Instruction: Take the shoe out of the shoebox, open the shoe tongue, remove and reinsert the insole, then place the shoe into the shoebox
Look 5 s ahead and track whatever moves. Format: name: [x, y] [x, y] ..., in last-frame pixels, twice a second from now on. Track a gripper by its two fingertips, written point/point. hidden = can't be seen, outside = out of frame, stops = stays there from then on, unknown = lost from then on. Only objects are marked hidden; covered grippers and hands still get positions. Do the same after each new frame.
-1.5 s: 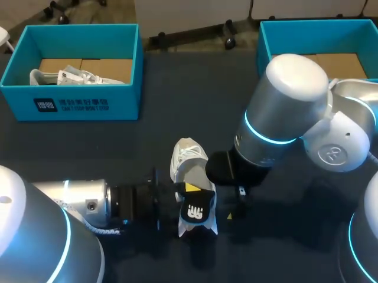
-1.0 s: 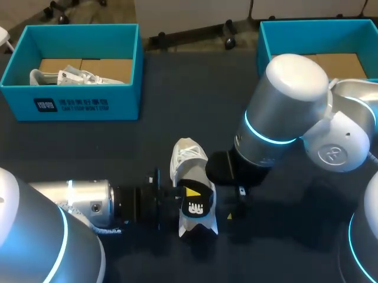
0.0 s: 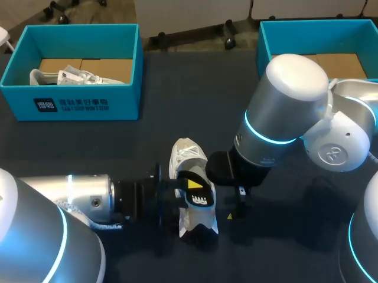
robot's left gripper: [201, 188]/[201, 197] [199, 196]/[199, 198] [199, 192]/[199, 194] [201, 188]/[201, 200] [199, 198]/[199, 201] [196, 193]/[196, 195] [199, 187]/[199, 197] [198, 199]/[198, 202] [198, 194]/[198, 196] [200, 193]/[200, 203] [197, 202]/[196, 204]

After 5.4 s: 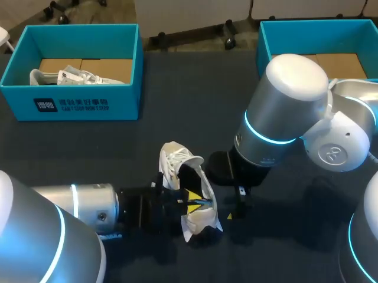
robot's left gripper: [199, 199]/[199, 203] [190, 196]/[188, 209] [179, 201]/[176, 213] [170, 197]/[165, 207] [159, 192]/[158, 192] [161, 182]/[160, 183] [173, 176]/[172, 176] [182, 180]/[182, 180] [195, 195]/[195, 195] [191, 201]/[190, 201] [189, 208]/[188, 208]
robot's right gripper: [232, 217]/[226, 187] [232, 217]/[226, 187] [242, 208]/[236, 180] [277, 195]/[270, 168] [290, 195]/[281, 167] [290, 195]/[281, 167] [290, 195]/[281, 167] [290, 195]/[281, 167] [314, 189]/[305, 162] [320, 190]/[311, 163] [320, 190]/[311, 163]

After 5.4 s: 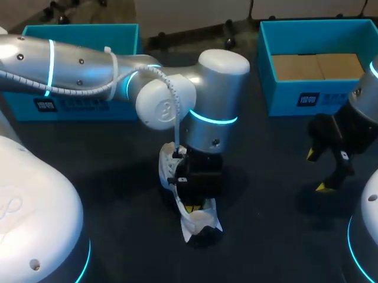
robot's left gripper: [190, 214]/[189, 214] [196, 213]/[196, 213] [192, 222]/[192, 222] [198, 217]/[198, 217] [201, 217]/[201, 217] [202, 214]/[202, 214] [199, 212]/[198, 213] [200, 203]/[199, 203] [195, 195]/[191, 197] [204, 188]/[179, 199] [205, 183]/[175, 194]

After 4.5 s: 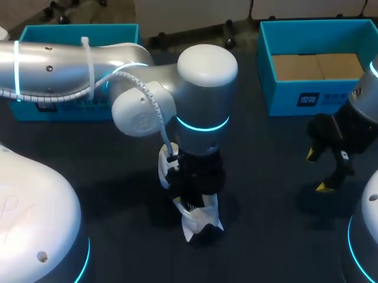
robot's left gripper: [204, 188]/[179, 199] [205, 183]/[175, 194] [210, 189]/[179, 200] [204, 178]/[174, 190] [201, 162]/[172, 176] [185, 151]/[166, 159] [187, 177]/[179, 180] [195, 180]/[186, 184] [198, 177]/[186, 183] [189, 158]/[164, 180] [194, 171]/[175, 196]

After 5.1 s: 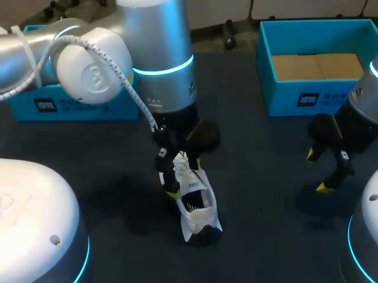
white sneaker: [190, 192] [190, 192] [190, 192] [190, 192] [190, 192] [190, 192] [190, 192] [193, 184] [191, 163] [175, 132] [161, 107]
black insole with white logo: [188, 192] [188, 192] [188, 192] [188, 192] [188, 192] [188, 192] [188, 192] [192, 185] hidden hidden hidden
robot's left gripper: [193, 171]/[178, 197] [187, 177]/[186, 207] [194, 194]/[196, 223] [197, 204]/[202, 232] [202, 213]/[209, 240] [203, 217]/[211, 246] [203, 221]/[208, 239] [204, 228]/[206, 234] [195, 203]/[195, 208] [175, 173]/[175, 178] [160, 144]/[159, 148]

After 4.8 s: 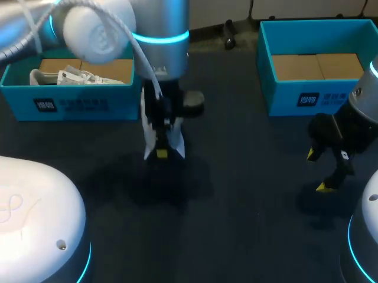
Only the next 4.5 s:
white sneaker: [164, 112] [158, 99] [149, 82] [100, 52] [57, 25] [39, 10] [36, 5] [33, 1] [38, 2] [43, 3]
robot's left gripper: [162, 150]/[162, 155] [159, 144]/[159, 148] [142, 117]/[142, 122] [91, 75]/[91, 79] [51, 57]/[50, 60] [29, 38]/[28, 41] [25, 26]/[24, 29] [20, 22]/[18, 25] [7, 17]/[2, 19] [5, 15]/outside

